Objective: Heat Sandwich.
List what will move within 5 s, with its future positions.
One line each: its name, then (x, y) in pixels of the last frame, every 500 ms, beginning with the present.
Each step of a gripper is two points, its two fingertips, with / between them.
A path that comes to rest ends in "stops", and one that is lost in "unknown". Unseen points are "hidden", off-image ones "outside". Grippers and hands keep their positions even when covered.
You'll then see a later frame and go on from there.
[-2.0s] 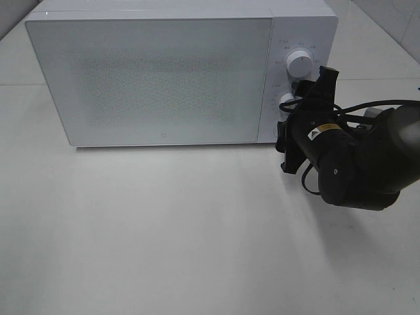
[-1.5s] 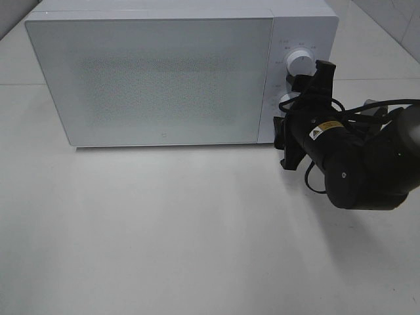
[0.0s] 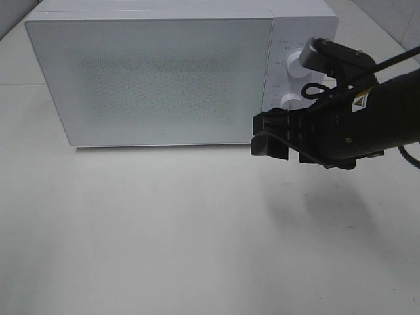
black gripper: (257, 125)/(255, 147) (308, 164)/(313, 188) (392, 159)/(401, 180) outside outside outside outside outside outside (401, 56)/(400, 70) (347, 54)/(347, 67)

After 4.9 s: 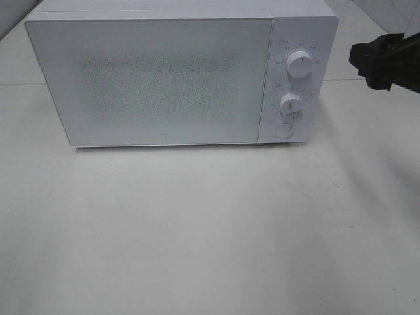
black gripper: (352, 51)/(352, 62) (325, 70)/(325, 84) (295, 116)/(293, 126) (287, 123)/(288, 130) (279, 130)/(283, 135) (285, 126)/(289, 132) (296, 134)/(297, 142) (294, 143)/(295, 150) (289, 140)/(291, 147) (284, 137)/(285, 143) (284, 132)/(285, 138)

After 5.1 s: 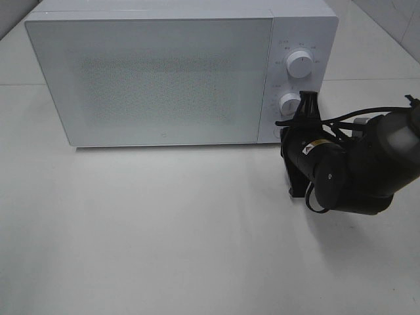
white microwave door: (156, 82) (156, 82) (156, 82) (153, 93) (129, 120) (101, 144) (94, 148) stops
black gripper: (284, 131)/(285, 137) (285, 130)/(285, 136) (283, 129)/(284, 135) (281, 128)/(282, 134) (280, 127)/(280, 133) (280, 127)/(280, 133) (279, 128)/(280, 134) (279, 131)/(280, 137) (274, 140)/(276, 145) (266, 150)/(270, 153) (282, 146)/(289, 151)

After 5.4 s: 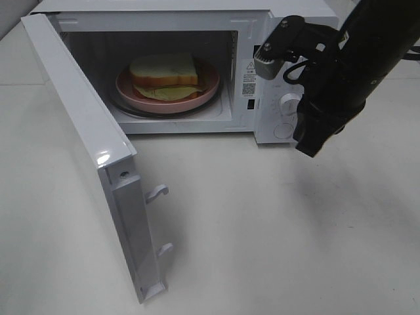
black gripper: (300, 142)/(308, 147) (304, 145)/(318, 140) (303, 161)/(323, 153) (266, 148)/(283, 140) (230, 135)/(243, 126) (199, 120)/(208, 123) (183, 108)/(188, 122) (180, 106)/(183, 119) (180, 107)/(182, 116) (180, 107)/(182, 116) (188, 109)/(190, 117)

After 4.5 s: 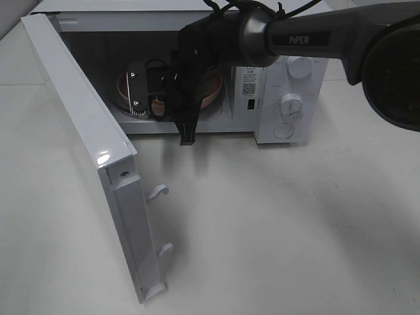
pink plate: (169, 87) (173, 89) (172, 107) (183, 115) (198, 121) (225, 125) (272, 126) (311, 122) hidden hidden hidden
sandwich: (167, 77) (170, 79) (168, 94) (179, 101) (195, 104) (222, 107) (269, 110) (307, 106) hidden hidden hidden
black gripper: (180, 107)/(182, 116) (188, 109)/(190, 117) (201, 118)/(203, 125) (220, 123)/(223, 131) (244, 127)/(246, 135) (279, 131)/(281, 140) (335, 134)/(337, 144) (377, 132)/(379, 142) outside outside outside

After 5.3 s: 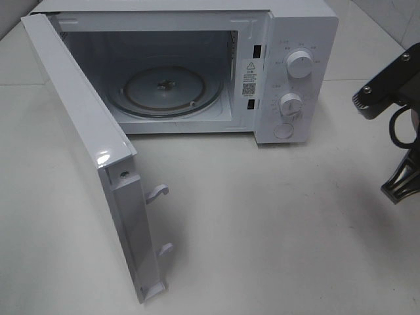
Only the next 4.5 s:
black gripper: (419, 143)/(419, 152) (419, 169)/(419, 179) (416, 186)/(413, 195) (406, 201)/(400, 209) (402, 206)/(394, 216) (401, 208)/(387, 220) (405, 204)/(386, 218) outside outside outside

